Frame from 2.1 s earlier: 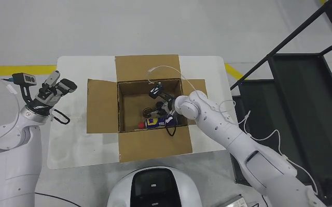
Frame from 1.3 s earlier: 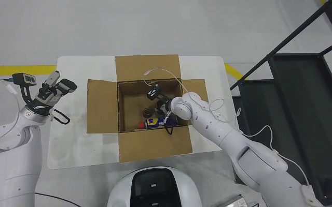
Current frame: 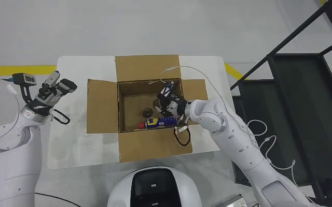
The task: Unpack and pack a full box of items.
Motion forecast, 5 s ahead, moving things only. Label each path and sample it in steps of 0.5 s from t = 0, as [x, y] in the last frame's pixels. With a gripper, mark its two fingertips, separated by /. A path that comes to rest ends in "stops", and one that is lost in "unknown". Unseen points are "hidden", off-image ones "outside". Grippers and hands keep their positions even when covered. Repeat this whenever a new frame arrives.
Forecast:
dark metal cylinder: [158, 104] [158, 104] [158, 104] [158, 103] [168, 101] [211, 99] [225, 103] [221, 107] [220, 108] [219, 108] hidden
robot's right gripper: [154, 110]/[160, 101] [154, 110]/[160, 101] [154, 110]/[160, 101] [154, 110]/[160, 101] [160, 103]/[167, 94] [209, 98]/[218, 93] [218, 105]/[226, 103] [214, 108]/[222, 107] [210, 107]/[222, 107] [213, 99]/[238, 97] [181, 102]/[203, 81]

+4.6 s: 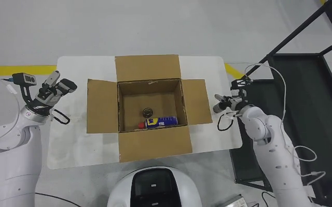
robot's right gripper: [213, 96]/[239, 92] [173, 106]/[193, 81] [153, 113]/[166, 89] [151, 113]/[164, 89] [149, 118]/[161, 93] [146, 119]/[156, 94] [146, 119]/[156, 94] [146, 119]/[156, 94] [146, 119]/[156, 94] [146, 122]/[147, 95] [144, 123]/[145, 97]

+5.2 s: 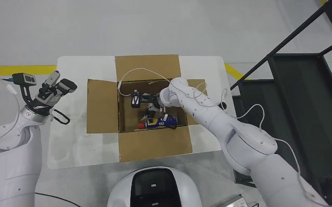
robot's right gripper: [142, 123]/[144, 98] [145, 123]/[147, 100] [146, 112]/[146, 111] [142, 107]/[142, 107] [144, 107]/[145, 103] [144, 118]/[149, 95] [144, 115]/[147, 103] [143, 105]/[143, 104] [141, 105]/[141, 104] [148, 107]/[148, 107] [149, 107]/[149, 107]

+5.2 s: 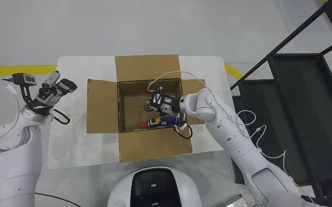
round metal disc: [149, 107] [149, 107] [159, 111] [188, 119] [204, 121] [214, 124] [221, 125] [220, 124] [218, 123] [220, 125] [222, 123]
robot's right gripper: [149, 107]/[149, 107] [149, 107]/[149, 107] [152, 108]/[152, 108] [198, 120]/[198, 119] [204, 121]/[204, 121] [220, 122]/[220, 122] [220, 125]/[220, 125] [219, 123]/[220, 123] [216, 122]/[217, 121] [214, 125]/[229, 118] [221, 131]/[236, 118]

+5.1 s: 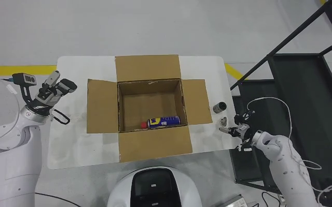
blue WD-40 spray can: [161, 122] [161, 122] [161, 122] [161, 122] [161, 122] [161, 122] [161, 122] [161, 122] [161, 122] [161, 121] [161, 116]
robot's right gripper: [219, 130]/[234, 117] [215, 127]/[231, 115] [218, 125]/[233, 104] [181, 116]/[193, 88] [174, 113]/[187, 86] [174, 113]/[187, 86] [166, 118]/[174, 88] [155, 125]/[157, 96] [153, 126]/[155, 100] [154, 127]/[156, 102] [154, 123]/[155, 108]

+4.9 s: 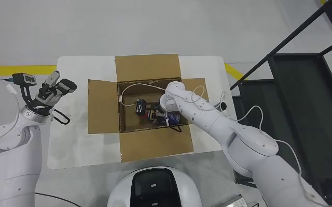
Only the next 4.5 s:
blue WD-40 spray can: [161, 117] [158, 110] [155, 105] [160, 100] [185, 99] [212, 103] [223, 107] [234, 112] [241, 118] [240, 127]
robot's right gripper: [154, 125]/[156, 106] [150, 116]/[152, 105] [147, 109]/[149, 97] [151, 108]/[153, 93] [178, 103]/[182, 87] [214, 108]/[222, 97] [221, 111]/[230, 100] [221, 112]/[230, 101] [241, 121]/[252, 113] [237, 128]/[247, 123]

